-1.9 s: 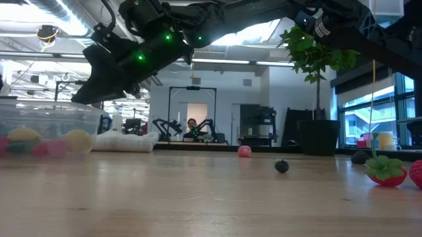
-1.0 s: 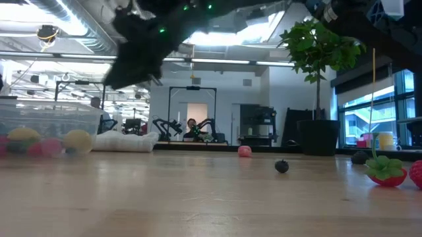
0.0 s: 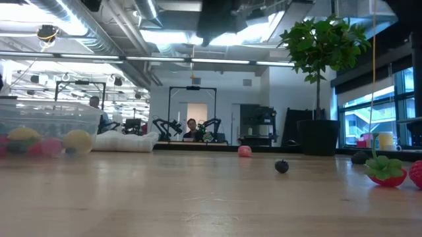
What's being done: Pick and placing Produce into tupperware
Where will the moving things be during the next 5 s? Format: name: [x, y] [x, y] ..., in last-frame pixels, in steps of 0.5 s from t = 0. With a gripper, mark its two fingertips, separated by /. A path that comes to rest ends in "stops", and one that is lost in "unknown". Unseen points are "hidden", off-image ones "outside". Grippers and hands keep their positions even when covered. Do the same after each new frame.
red strawberry with green leaves: [386, 172] [386, 172] [386, 172] [386, 172] [386, 172] [386, 172] [386, 172] [386, 172] [386, 172] [412, 175] [390, 146]
robot's left gripper: outside outside [193, 9]/outside [209, 21]/[206, 7] [210, 27]/[208, 15] stops
robot's right gripper: [198, 39]/[202, 47] [243, 28]/[246, 38] [288, 34]/[286, 47] [301, 42]/[293, 57] [408, 59]/[369, 82] [386, 126]/[353, 131] [397, 155]/[374, 155] [392, 153]/[369, 153] [380, 159]/[359, 158] [368, 160]/[366, 160] [335, 128]/[335, 128]

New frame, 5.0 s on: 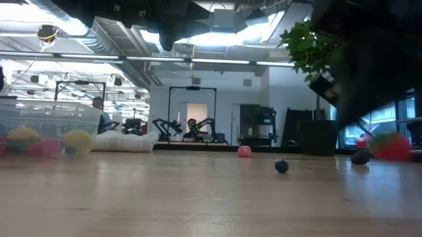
red strawberry with green leaves: [390, 146] [303, 65] [234, 1] hidden [192, 3] [192, 5] [192, 9] [190, 9] [188, 7] [162, 14] [94, 72]
robot's left gripper: [209, 29]/[209, 16] [209, 26]/[208, 13] [212, 12]/outside [212, 12]/outside [213, 8]/outside [212, 14]/[212, 1] [212, 11]/[212, 4] [212, 11]/[212, 5] [209, 6]/outside [177, 21]/[176, 16] [105, 84]/[106, 81]
robot's right gripper: [335, 128]/[335, 128] [254, 6]/[254, 6] outside outside outside outside outside outside outside outside [196, 17]/[202, 29]

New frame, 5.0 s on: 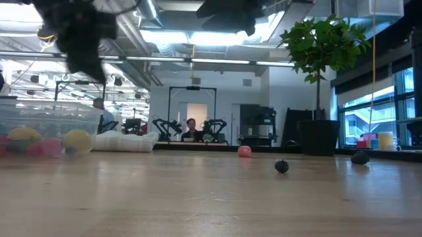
red strawberry with green leaves: [94, 72] [57, 89] [50, 91] [50, 94] [44, 112] [36, 142] [34, 147] stops
robot's left gripper: [105, 84]/[106, 81] [63, 101]/[66, 98] [55, 102]/[59, 100] [52, 103]/[56, 101] [52, 103]/[55, 101] [53, 102]/[53, 102] [53, 103]/[54, 102] [55, 103]/[58, 101] stops
robot's right gripper: [196, 17]/[202, 29] [196, 20]/[201, 31] [196, 21]/[202, 31] [196, 21]/[202, 31] [196, 21]/[202, 31] [207, 43]/[214, 51] [228, 77]/[236, 82] [234, 98]/[243, 102] [235, 130]/[244, 132] [237, 143]/[248, 144] [236, 143]/[247, 144]

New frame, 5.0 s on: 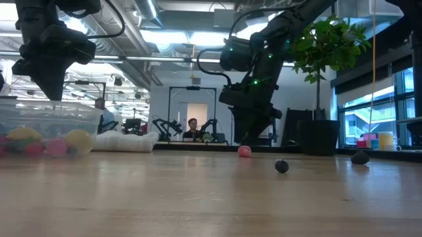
small pink fruit: [245, 151] [245, 151] [244, 151] [247, 151] [244, 150] [216, 120] [171, 53] [161, 24] [160, 20] [159, 15] hidden
robot's left gripper: [56, 102]/[57, 102] [56, 103]/[57, 102] [55, 103]/[58, 101] [55, 103]/[58, 101] [58, 103]/[59, 102] [63, 102]/[63, 102] [109, 81]/[108, 76] [144, 49]/[138, 42] [157, 35]/[154, 33] [162, 25]/[159, 23] [167, 11]/[165, 10]
robot's right gripper: [236, 143]/[247, 144] [232, 141]/[242, 143] [234, 147]/[244, 147] [237, 155]/[246, 155] [245, 156]/[248, 156] [206, 132]/[209, 135] [157, 46]/[159, 51] [153, 20]/[155, 26] [154, 14]/[155, 20] [151, 12]/[153, 18] [149, 5]/[150, 11]

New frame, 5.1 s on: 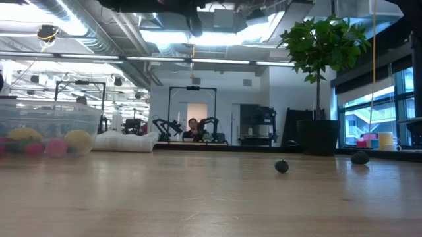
robot's left gripper: [167, 8]/[166, 8] outside outside outside outside outside outside outside [133, 11]/[134, 10] [119, 35]/[119, 34] [75, 76]/[74, 74]
robot's right gripper: [147, 2]/[149, 8] outside/[145, 0] outside outside outside outside [165, 28]/[170, 44] [186, 55]/[192, 67] [186, 55]/[191, 67] [186, 54]/[191, 66] [182, 51]/[187, 63]

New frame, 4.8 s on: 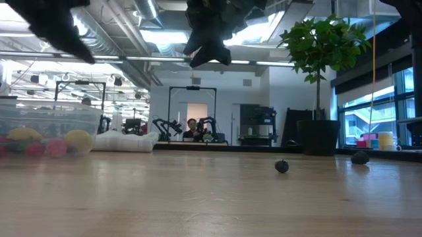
robot's left gripper: [95, 62]/[94, 60] [48, 88]/[46, 86] [30, 96]/[30, 95] [34, 106]/[36, 106] [51, 116]/[54, 116] [60, 126]/[64, 127] [59, 126]/[66, 127] [85, 99]/[90, 97] [116, 64]/[118, 61] [130, 50]/[130, 43] [127, 42]/[123, 33]
robot's right gripper: [185, 54]/[190, 66] [179, 51]/[184, 62] [178, 51]/[183, 62] [178, 50]/[183, 62] [180, 52]/[185, 63] [180, 52]/[185, 63] [181, 52]/[185, 63] [191, 50]/[194, 61] [248, 62]/[249, 72] [250, 49]/[252, 61] [240, 35]/[243, 42]

